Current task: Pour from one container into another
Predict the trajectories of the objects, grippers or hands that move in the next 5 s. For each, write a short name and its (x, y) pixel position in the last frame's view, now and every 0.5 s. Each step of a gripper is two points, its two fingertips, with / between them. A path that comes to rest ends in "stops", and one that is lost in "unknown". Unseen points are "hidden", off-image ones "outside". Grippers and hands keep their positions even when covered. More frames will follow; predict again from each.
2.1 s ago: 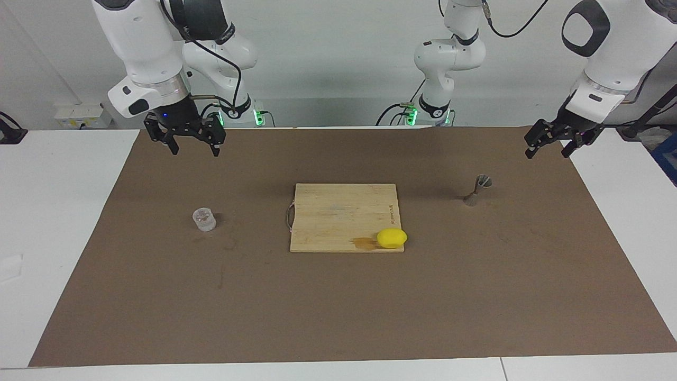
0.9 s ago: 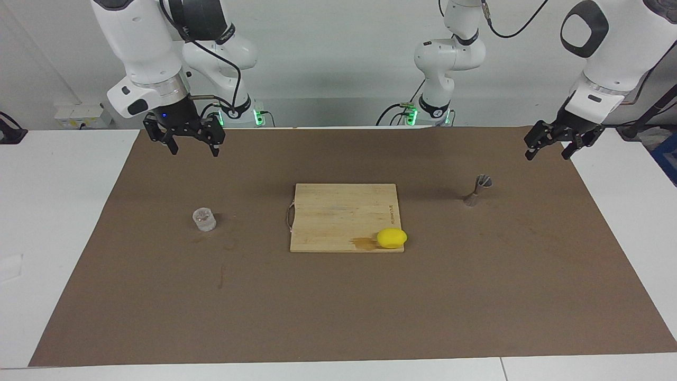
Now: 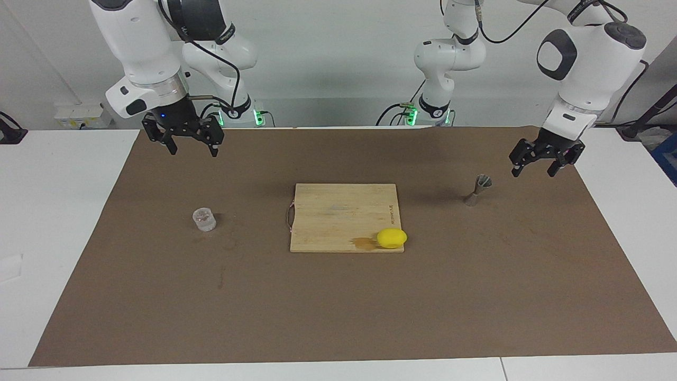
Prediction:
robot's left gripper: (517, 174)/(550, 173) (520, 176)/(550, 175) (508, 171)/(538, 170) (494, 170)/(525, 171) (492, 169)/(520, 174) (496, 173)/(518, 188) (500, 175)/(515, 200) (496, 174)/(507, 202) (492, 171)/(500, 198) (484, 175)/(493, 200) (473, 173)/(480, 199)
robot's right gripper: (176, 152)/(214, 154) (176, 152)/(214, 154) (176, 152)/(214, 154) (176, 152)/(214, 154) (176, 152)/(214, 154) (176, 152)/(214, 154) (177, 150)/(213, 155) (182, 147)/(212, 159) (194, 144)/(213, 164) (195, 156)/(201, 180) (183, 174)/(180, 200)

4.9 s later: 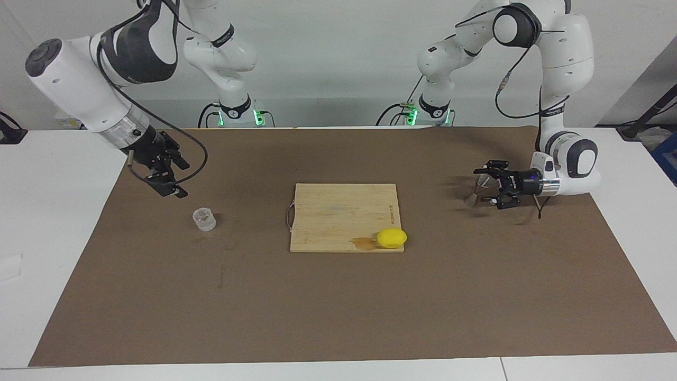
metal jigger: (478, 189) (478, 189) (478, 191) (474, 192) (446, 191) (431, 166) (390, 167) (337, 178) (332, 191) (331, 204) (326, 211)
robot's left gripper: (476, 173)/(483, 199) (472, 174)/(478, 198) (471, 183)/(473, 189) (468, 181)/(469, 187) (437, 177)/(438, 183) (418, 150)/(418, 156) (354, 159)/(355, 165) (317, 175)/(318, 181) (314, 185)/(316, 191) (314, 198)/(316, 204) (308, 207)/(310, 213)
robot's right gripper: (187, 168)/(185, 194) (176, 192)/(170, 218) (183, 206)/(177, 231) (196, 210)/(192, 234) (202, 214)/(198, 236) (205, 211)/(200, 235) (207, 210)/(203, 235) stops

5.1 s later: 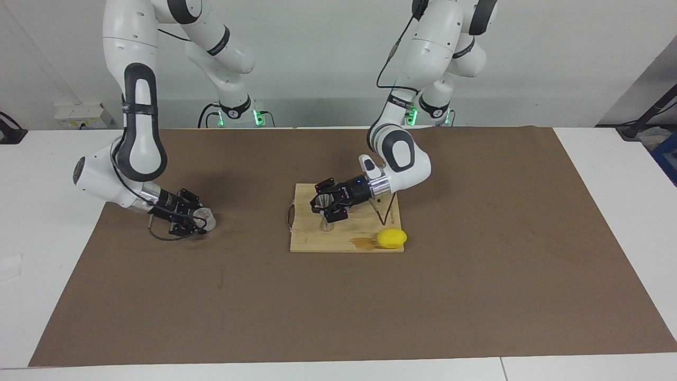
small clear cup: (204, 219) (204, 219) (204, 219) (209, 218) (220, 214) (236, 210) (269, 205) (283, 202) (302, 196) stops
robot's left gripper: (307, 207)/(309, 213) (306, 206)/(308, 212) (305, 205)/(307, 211) (302, 202)/(306, 213) (308, 193)/(317, 219) (316, 190)/(325, 215) (340, 190)/(349, 214) (370, 190)/(378, 213) (412, 185)/(418, 208) (455, 184)/(456, 204) (500, 179)/(498, 200)
robot's right gripper: (208, 214)/(205, 232) (209, 214)/(206, 232) (209, 215)/(206, 231) (208, 215)/(206, 228) (224, 210)/(222, 224) (247, 205)/(244, 220) (272, 202)/(270, 217) (291, 196)/(289, 211) (298, 196)/(297, 210) stops

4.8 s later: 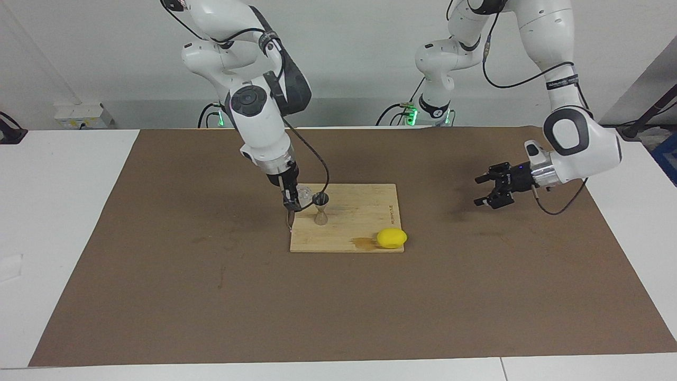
small clear cup: (304, 195) (307, 193) (309, 193) (308, 193) (307, 194) (301, 197) (275, 207) (235, 211) (209, 213) (191, 214) (185, 214)
robot's left gripper: (485, 181)/(484, 201) (512, 176)/(506, 197) (518, 171)/(511, 195) (520, 151)/(529, 180) (514, 132)/(540, 155) (513, 129)/(543, 143) (523, 134)/(555, 138) (534, 138)/(566, 139) (542, 135)/(575, 135) (554, 137)/(589, 133) (534, 146)/(567, 140)
robot's right gripper: (297, 196)/(299, 210) (298, 196)/(302, 209) (301, 195)/(304, 208) (301, 195)/(304, 208) (302, 195)/(305, 208) (298, 197)/(299, 211) (276, 205)/(275, 220) (237, 209)/(236, 223) (207, 210)/(205, 224) (194, 212)/(191, 225) (188, 212)/(185, 225)

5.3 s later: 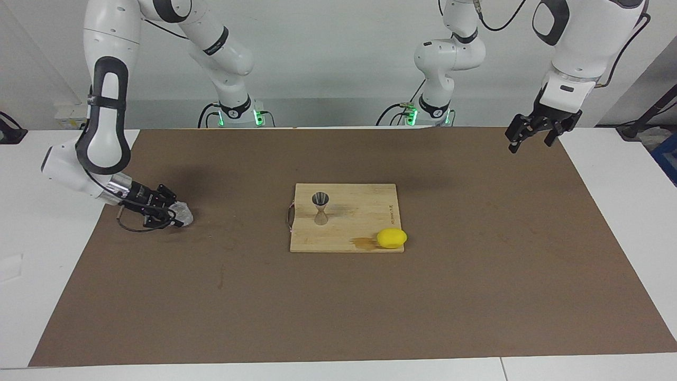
robot's left gripper: (515, 150)/(548, 143) (504, 150)/(538, 144) (505, 150)/(539, 145) (505, 150)/(539, 145) (510, 156)/(544, 151) (506, 162)/(541, 157) (501, 158)/(535, 153) (497, 158)/(531, 154) (493, 157)/(526, 154) (494, 155)/(526, 151) (500, 158)/(533, 154)
robot's right gripper: (186, 212)/(183, 225) (187, 211)/(184, 224) (185, 206)/(180, 228) (175, 199)/(168, 222) (192, 187)/(195, 208) (220, 181)/(240, 193) (228, 177)/(257, 183) (204, 171)/(237, 176) (164, 170)/(201, 172) (160, 161)/(198, 164) (156, 148)/(194, 152)

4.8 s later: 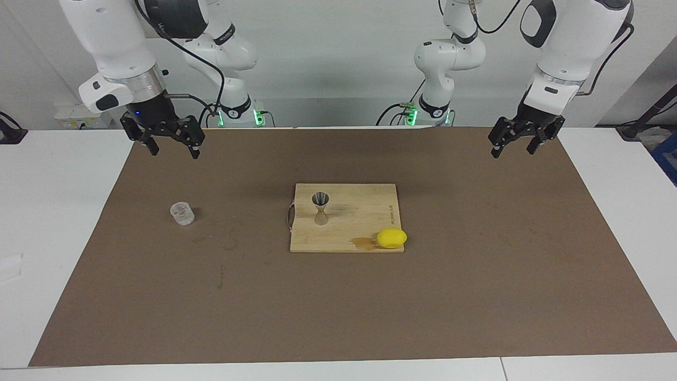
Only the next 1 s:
robot's left gripper: (497, 155)/(530, 151) (509, 163)/(542, 159) (520, 158)/(552, 153)

